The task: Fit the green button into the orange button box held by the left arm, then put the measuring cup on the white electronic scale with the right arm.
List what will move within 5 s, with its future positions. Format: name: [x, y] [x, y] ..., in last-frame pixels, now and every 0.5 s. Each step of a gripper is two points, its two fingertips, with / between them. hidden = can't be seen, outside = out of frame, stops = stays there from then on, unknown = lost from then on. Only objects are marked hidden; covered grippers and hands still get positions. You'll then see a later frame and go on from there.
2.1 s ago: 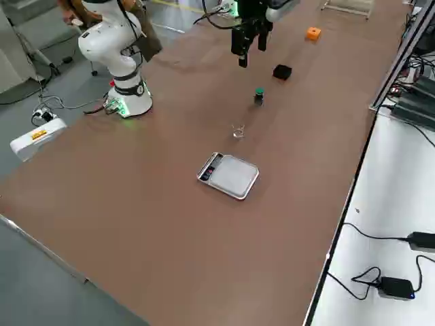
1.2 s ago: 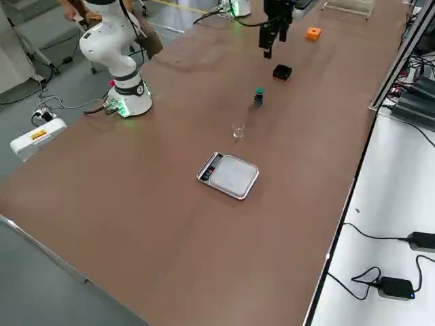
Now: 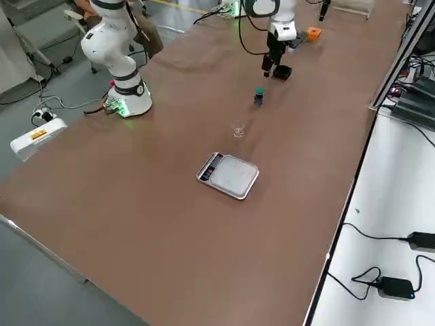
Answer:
green push button: [259, 96] [259, 96] [259, 96] [259, 96] [259, 96] [259, 96] [259, 96] [259, 96] [259, 96] [265, 87] [279, 62]
robot's left gripper: [320, 20]/[323, 13] [315, 27]/[319, 21] [314, 28]/[317, 22] [310, 31]/[315, 25] [310, 32]/[314, 26] [311, 31]/[316, 25] stops
robot's right gripper: [266, 75]/[275, 65] [255, 84]/[263, 74] [253, 89]/[262, 79] [254, 90]/[264, 79] [253, 93]/[263, 83] [254, 95]/[263, 85] [254, 97]/[262, 88] [254, 97]/[261, 90] [256, 97]/[260, 92] [258, 95]/[262, 90] [275, 62]/[279, 58]

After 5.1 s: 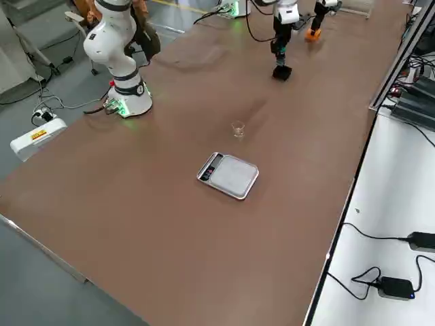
green push button: [281, 57] [283, 60] [284, 62] [284, 63] [284, 65] stops
orange button box: [313, 34] [313, 34] [313, 34] [317, 32] [322, 26] [328, 20] [328, 20] [326, 21] [321, 24] [315, 27] [300, 38]
robot's left gripper: [313, 34]/[317, 28] [311, 35]/[316, 29] [310, 37]/[314, 31] [314, 35]/[318, 29] [325, 21]/[329, 15] [324, 22]/[329, 16] [325, 23]/[330, 18] [322, 25]/[326, 19] [319, 27]/[324, 21] [311, 31]/[316, 26] [290, 44]/[295, 38]
robot's right gripper: [277, 57]/[281, 53] [282, 54]/[285, 50] [282, 61]/[285, 57] [281, 62]/[284, 58] [280, 64]/[284, 60] [280, 65]/[283, 62] [279, 65]/[284, 61] [280, 65]/[288, 57] [285, 56]/[295, 48] [282, 49]/[292, 40] [267, 37]/[278, 27]

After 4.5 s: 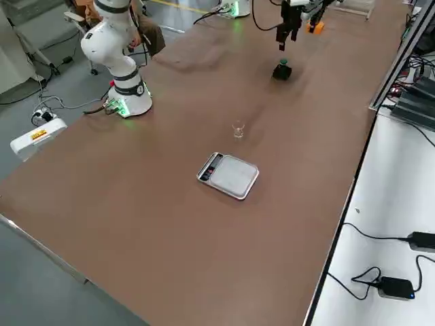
orange button box: [315, 27] [300, 38] [286, 49] [283, 53] [284, 55] [284, 57] [284, 58] [284, 59] stops
robot's left gripper: [311, 31]/[316, 26] [290, 44]/[295, 38] [278, 54]/[285, 47] [283, 56]/[289, 49] [281, 59]/[287, 51] [281, 60]/[287, 53] [282, 62]/[287, 54] [281, 62]/[286, 55] [281, 64]/[285, 56] stops
robot's right gripper: [282, 49]/[292, 40] [267, 37]/[278, 27] [244, 54]/[258, 42] [231, 39]/[249, 26] [244, 51]/[261, 38] [249, 71]/[263, 57] [245, 104]/[258, 91] [243, 118]/[255, 106] [241, 123]/[252, 113] [240, 123]/[250, 114] [239, 123]/[247, 115]

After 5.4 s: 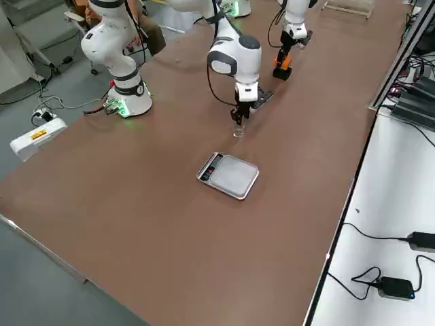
clear measuring cup: [238, 130] [238, 129] [238, 129] [238, 129] [238, 129] [237, 130] [236, 130] [235, 135] [233, 152] [232, 163] [232, 166]
robot's left gripper: [280, 66]/[284, 58] [280, 67]/[285, 60] [281, 67]/[286, 59] [281, 67]/[286, 60] [281, 67]/[286, 60] [281, 67]/[286, 59] [281, 67]/[286, 59] [282, 66]/[288, 58] [283, 66]/[289, 57] [285, 64]/[291, 55] [289, 57]/[293, 49]
robot's right gripper: [240, 123]/[246, 117] [240, 124]/[246, 119] [241, 126]/[245, 123] [242, 126]/[243, 124] [242, 126]/[243, 125] [242, 125]/[243, 124] [245, 118]/[246, 117] [236, 131]/[237, 130] [235, 150]/[235, 149] [235, 158]/[236, 157] [235, 160]/[236, 158]

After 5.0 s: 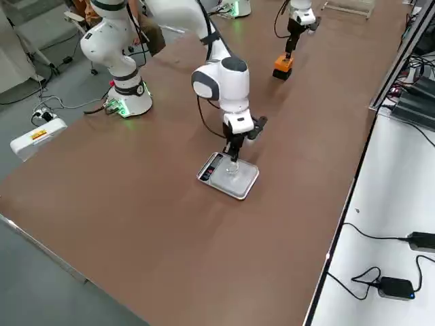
robot's left gripper: [289, 57]/[293, 49] [290, 50]/[292, 47] [287, 51]/[287, 51] [286, 56]/[286, 56] [286, 56]/[286, 56] [286, 56]/[286, 56] [286, 58]/[286, 58] stops
robot's right gripper: [235, 160]/[236, 158] [237, 162]/[237, 161] [235, 165]/[241, 156] [233, 159]/[242, 146] [236, 139]/[247, 124] [240, 80]/[254, 64] [245, 53]/[259, 38] [249, 63]/[263, 48] [251, 61]/[266, 46] stops

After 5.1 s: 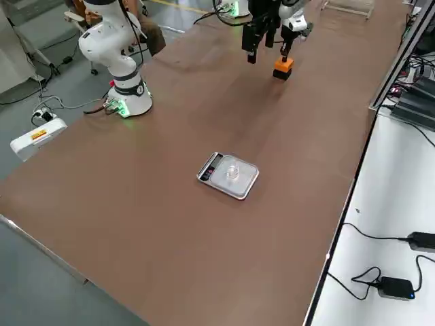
robot's left gripper: [285, 60]/[285, 60] [284, 60]/[285, 60] [284, 60]/[284, 60] [284, 60]/[284, 60] [285, 60]/[285, 60] [286, 60]/[286, 60] [286, 60]/[286, 60] [286, 60]/[286, 60] [286, 59]/[287, 59] [288, 57]/[288, 57] [301, 41]/[301, 40]

